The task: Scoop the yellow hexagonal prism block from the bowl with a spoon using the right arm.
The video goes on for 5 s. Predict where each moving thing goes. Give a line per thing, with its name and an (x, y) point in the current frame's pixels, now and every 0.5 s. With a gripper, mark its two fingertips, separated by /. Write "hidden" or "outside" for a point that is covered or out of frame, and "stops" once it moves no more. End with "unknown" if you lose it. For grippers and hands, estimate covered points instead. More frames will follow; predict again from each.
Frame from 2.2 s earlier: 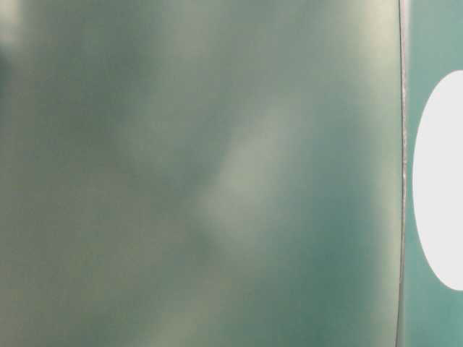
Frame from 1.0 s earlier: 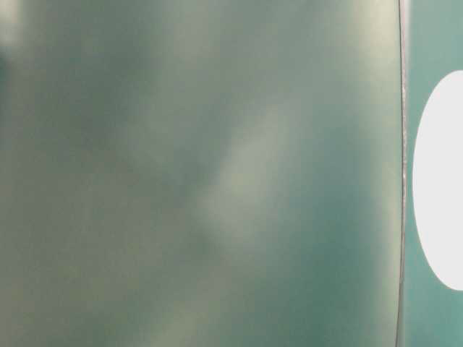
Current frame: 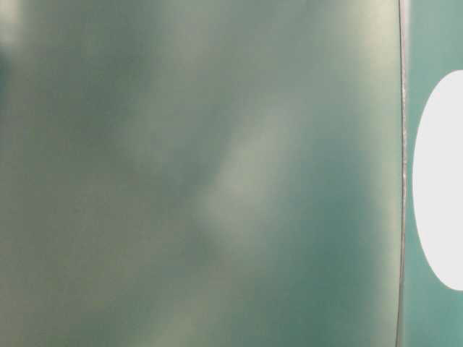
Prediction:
red spoon: hidden hidden hidden hidden hidden hidden hidden hidden hidden (433, 26) (403, 38)

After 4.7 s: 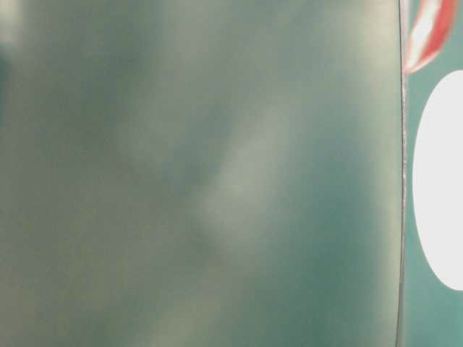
red spoon: (433, 26) (387, 44) (371, 63) (398, 78) (413, 78) (424, 83) (429, 86) (433, 79) (439, 105) (442, 143) (439, 166)
robot's right gripper: outside outside (326, 7)/(331, 19) (343, 52)/(351, 52) (353, 60)/(360, 59) (386, 62)/(390, 62) (397, 78)/(399, 76) (396, 65)/(398, 64) (413, 78)/(413, 75) (424, 138)/(420, 130) (418, 166)/(412, 157)

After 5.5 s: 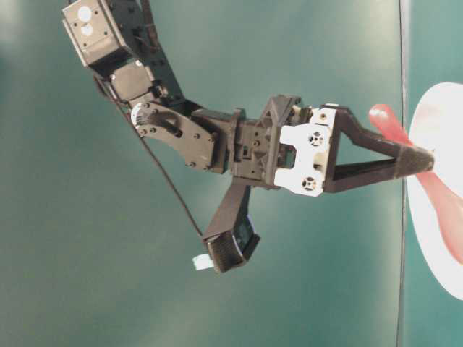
red spoon: (435, 189) (403, 196) (360, 126) hidden hidden hidden hidden hidden hidden hidden hidden
robot's right gripper: (425, 175)/(420, 167) (395, 166)/(393, 157) (315, 88)/(319, 87) outside outside outside outside outside outside outside outside

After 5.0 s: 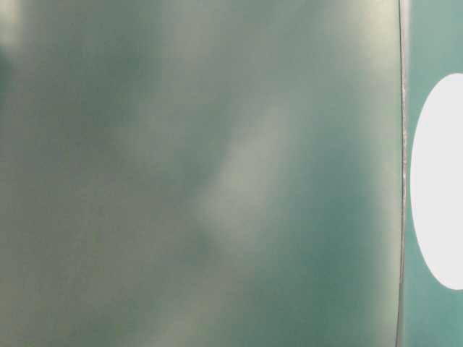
red spoon: hidden hidden hidden hidden hidden hidden hidden hidden (459, 49) (369, 63) (357, 78)
robot's right gripper: outside outside outside outside outside outside outside outside outside outside (297, 19)/(304, 33)

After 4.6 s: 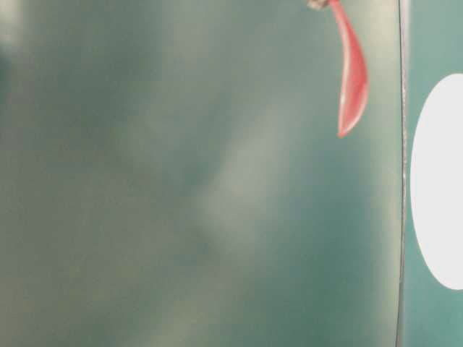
red spoon: (352, 65) (357, 81) (406, 105) (426, 98) (438, 112) (442, 129) (441, 145) (436, 167) (437, 183) (436, 193) (424, 192)
yellow hexagonal block: hidden hidden hidden hidden hidden hidden hidden hidden (459, 245) (458, 249) (438, 246)
robot's right gripper: outside/(311, 5) (299, 28)/(306, 41) (351, 80)/(353, 89) (391, 80)/(385, 87) (411, 109)/(403, 114) (413, 131)/(404, 133) (413, 144)/(403, 145) (401, 164)/(391, 162) (397, 175)/(387, 172) (394, 181)/(384, 177) (381, 173)/(373, 170)

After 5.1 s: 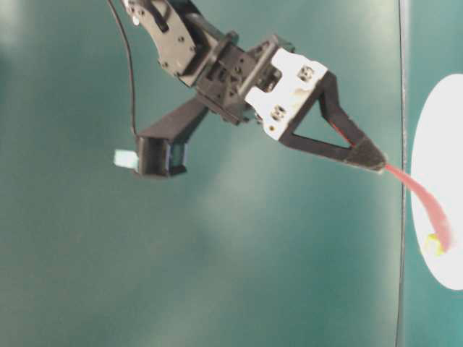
red spoon: (421, 192) (350, 196) (311, 174) (270, 158) (248, 148) (272, 137) (284, 132) (259, 146) (258, 147) (258, 147) (270, 149)
yellow hexagonal block: (433, 245) (353, 242) (310, 217) (267, 199) (245, 190) (269, 175) (282, 168) (255, 182) (254, 182) (254, 182) (267, 184)
robot's right gripper: (373, 170)/(365, 166) (316, 164)/(311, 161) (274, 137)/(272, 136) (228, 103)/(230, 107) (213, 98)/(217, 103) (246, 80)/(244, 90) (248, 80)/(241, 92) (226, 94)/(223, 102) (227, 95)/(224, 102) (226, 95)/(223, 103) (234, 96)/(230, 104)

